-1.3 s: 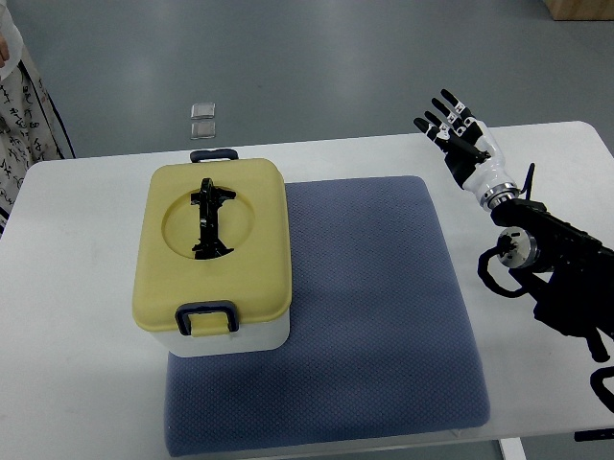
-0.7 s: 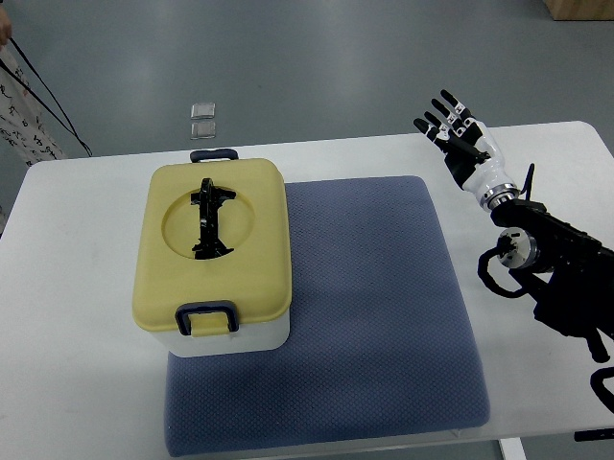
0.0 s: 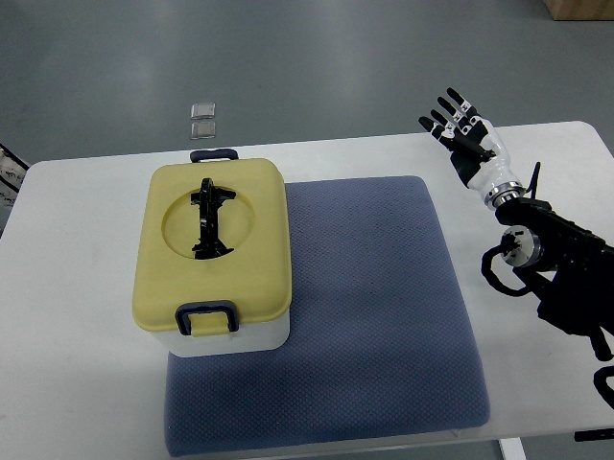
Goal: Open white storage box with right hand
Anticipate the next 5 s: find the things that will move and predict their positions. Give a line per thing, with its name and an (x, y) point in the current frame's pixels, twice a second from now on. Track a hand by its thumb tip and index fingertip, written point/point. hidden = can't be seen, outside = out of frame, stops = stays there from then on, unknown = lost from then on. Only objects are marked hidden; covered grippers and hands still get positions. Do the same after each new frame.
yellow box lid with black handle: (213, 241) (213, 241) (213, 241) (213, 241) (213, 241) (213, 241) (214, 242) (232, 220) (260, 182) (313, 154) (376, 170)
white and black robot hand: (491, 154)/(449, 90) (479, 137)/(435, 72) (369, 102)/(368, 27) (320, 152)/(288, 104) (271, 202)/(208, 181) (242, 225)/(174, 219) (231, 223)/(187, 227) (244, 194)/(213, 202) (270, 152)/(239, 157) (324, 120)/(295, 123) (389, 139)/(363, 139)

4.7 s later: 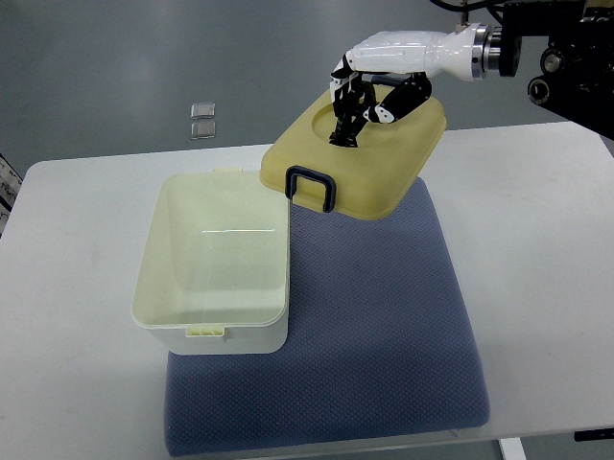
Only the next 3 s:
yellow box lid with black handle: (354, 149) (390, 183) (380, 218) (367, 237) stops
white and black robot hand: (366, 115)/(341, 118) (404, 154)/(378, 153) (393, 193)/(367, 192) (379, 221)/(352, 214) (386, 231)/(333, 173) (375, 158)/(372, 84) (392, 134)/(416, 84)

